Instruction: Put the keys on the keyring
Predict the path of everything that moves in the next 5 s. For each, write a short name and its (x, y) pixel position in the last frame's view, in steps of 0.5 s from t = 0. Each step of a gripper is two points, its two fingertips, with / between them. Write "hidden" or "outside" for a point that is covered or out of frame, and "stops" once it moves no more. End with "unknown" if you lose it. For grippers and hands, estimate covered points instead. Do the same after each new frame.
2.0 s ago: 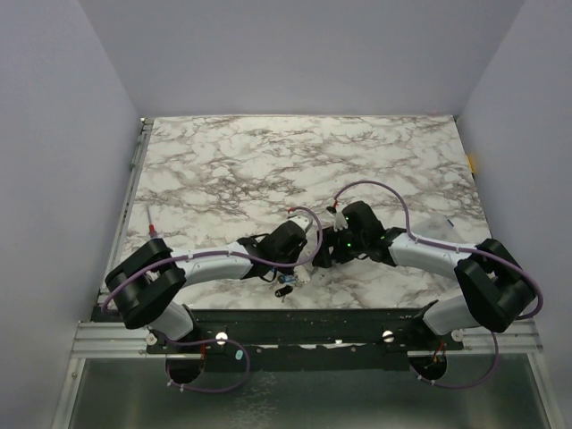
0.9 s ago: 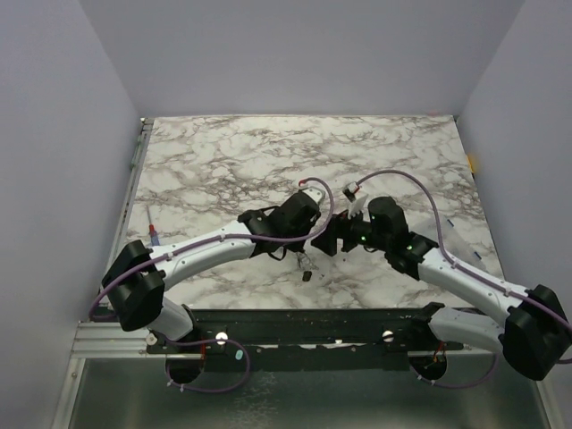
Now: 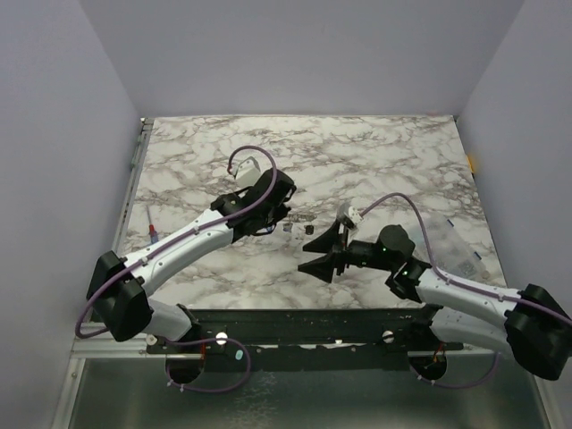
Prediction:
large metal keyring with tags: (285, 223) (283, 224) (282, 225) (282, 226) (282, 223) (283, 222) (283, 222) (283, 219) (282, 216) (291, 216) (301, 233)
robot's left gripper: (283, 209)/(283, 209) (278, 208)/(278, 208) (278, 212)/(278, 212) (277, 214)/(277, 214) (279, 214)/(279, 214) (280, 214)/(280, 214) (280, 214)/(280, 214) (280, 211)/(280, 211) (280, 207)/(280, 207) (264, 213)/(273, 203) (256, 191)/(267, 197)
robot's right gripper: (299, 265)/(303, 247) (274, 253)/(280, 235) (276, 234)/(282, 222) (284, 229)/(289, 218) (285, 229)/(289, 222) (282, 223)/(286, 216) (280, 220)/(284, 213) (282, 214)/(283, 211) (284, 208)/(284, 208) (297, 205)/(297, 204) (305, 222)/(305, 222)

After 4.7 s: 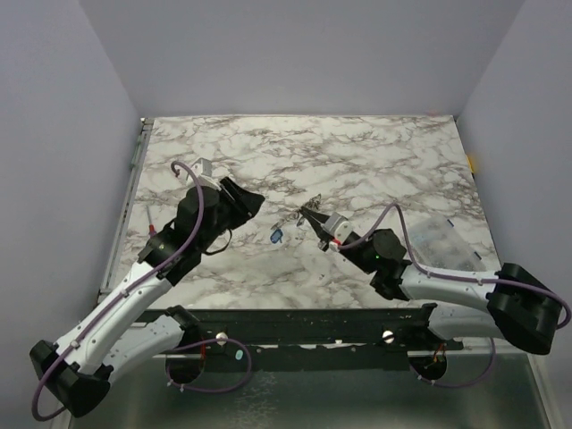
large metal keyring with tags: (296, 217) (304, 241) (307, 246) (309, 250) (314, 254) (313, 255) (314, 255) (315, 256) (313, 255) (314, 254) (302, 257)
robot's left gripper: (253, 202)/(263, 197) (271, 198)/(280, 208) (288, 219)/(291, 237) (297, 228)/(297, 240) (304, 233)/(304, 240) (311, 242)/(310, 250) (315, 247)/(315, 249) (315, 238)/(314, 250) (314, 240)/(314, 247) (315, 245)/(315, 245) (299, 241)/(299, 241)
robot's right gripper: (300, 208)/(300, 208) (306, 232)/(306, 232) (306, 240)/(306, 240) (313, 241)/(313, 241) (315, 245)/(315, 245) (315, 245)/(315, 245) (315, 244)/(315, 244) (315, 245)/(315, 245) (315, 246)/(315, 246) (315, 246)/(315, 244) (320, 217)/(339, 207)

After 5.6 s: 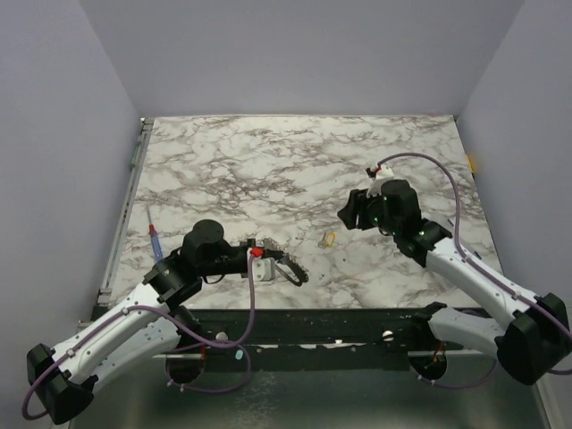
large metal keyring with tags: (286, 263) (284, 270) (283, 276) (281, 279) (280, 281) (280, 282) (281, 282) (284, 281) (291, 278) (298, 274) (306, 271)
key with yellow tag: (328, 240) (328, 240) (328, 240) (326, 240) (321, 239) (320, 240) (320, 234) (322, 229) (321, 235) (320, 243) (319, 251)
robot's left gripper: (284, 255)/(284, 255) (283, 266)/(283, 266) (280, 274)/(280, 274) (280, 277)/(280, 277) (279, 278)/(279, 278) (279, 278)/(279, 278) (279, 278)/(279, 278) (283, 279)/(283, 279) (291, 272)/(291, 272) (300, 266)/(300, 266) (307, 265)/(307, 265)
robot's right gripper: (337, 214)/(352, 210) (319, 238)/(327, 231) (322, 244)/(328, 234) (323, 246)/(328, 237) (322, 245)/(324, 241) (321, 242)/(321, 242) (322, 236)/(322, 236) (323, 224)/(323, 224) (327, 224)/(327, 224) (327, 231)/(327, 231) (320, 245)/(320, 245)

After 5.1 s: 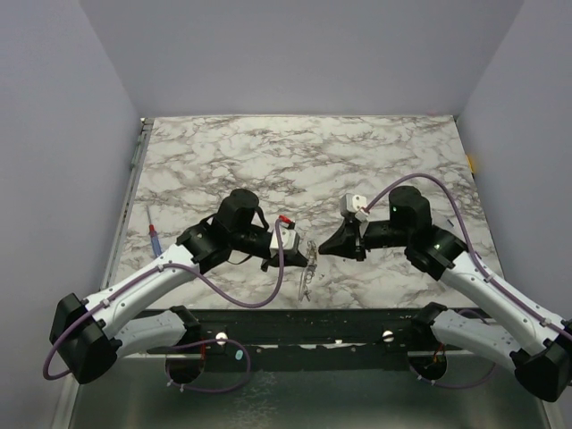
key with yellow tag: (318, 253) (316, 259) (316, 263) stops
robot's right gripper: (319, 248)/(319, 248) (316, 256)/(316, 256) (315, 257)/(315, 257) (316, 257)/(316, 257) (316, 258)/(316, 258) (318, 253)/(318, 253) (317, 260)/(317, 260) (318, 261)/(318, 261) stops

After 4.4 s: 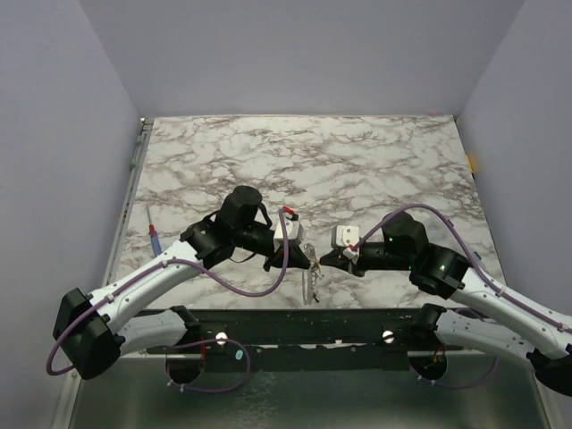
large metal keyring with tags: (310, 273) (310, 273) (310, 268) (309, 264) (308, 264) (308, 263) (306, 262) (305, 260) (304, 261) (303, 258) (300, 244)
key with yellow tag: (317, 265) (317, 265) (317, 262) (316, 259) (313, 257) (312, 257) (314, 258) (312, 257) (312, 257) (310, 257) (306, 241)
robot's left gripper: (311, 266)/(311, 266) (311, 266)/(311, 266) (309, 258)/(309, 258) (311, 253)/(311, 253) (308, 255)/(308, 255) (307, 254)/(307, 254) (307, 253)/(307, 253) (307, 251)/(307, 251) (306, 250)/(306, 250) (294, 240)/(296, 261) (284, 230)/(289, 248)
robot's right gripper: (320, 260)/(320, 260) (321, 258)/(321, 258) (321, 256)/(321, 256) (319, 256)/(320, 251) (323, 252)/(327, 236) (315, 246)/(319, 233) (311, 251)/(314, 239) (310, 249)/(311, 244) (309, 247)/(309, 247) (307, 246)/(307, 246) (302, 228)/(302, 228)

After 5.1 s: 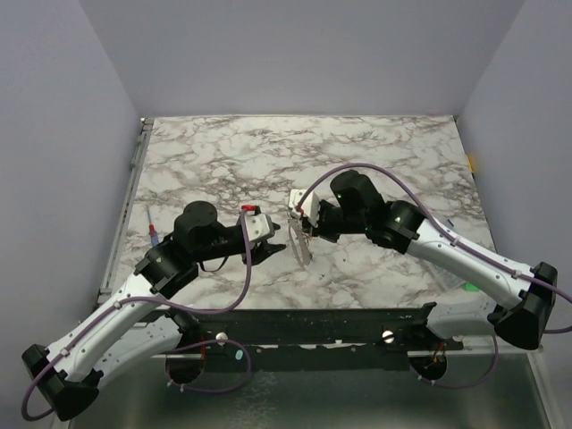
large metal keyring with tags: (299, 241) (302, 245) (305, 248) (307, 252) (310, 253) (307, 248) (306, 245) (306, 244) (303, 244) (300, 241) (299, 236)
robot's left gripper: (282, 229)/(287, 246) (284, 229)/(288, 242) (299, 227)/(302, 239) (306, 231)/(307, 241) (309, 235)/(309, 238) (309, 235)/(309, 235) (305, 231)/(305, 231) stops
robot's right gripper: (304, 228)/(304, 228) (308, 228)/(308, 228) (309, 235)/(309, 235) (310, 237)/(310, 237) (310, 236)/(310, 236) (310, 239)/(311, 230) (314, 234)/(318, 216) (312, 230)/(314, 220) (309, 233)/(311, 223) (309, 241)/(311, 227) (307, 240)/(308, 228)

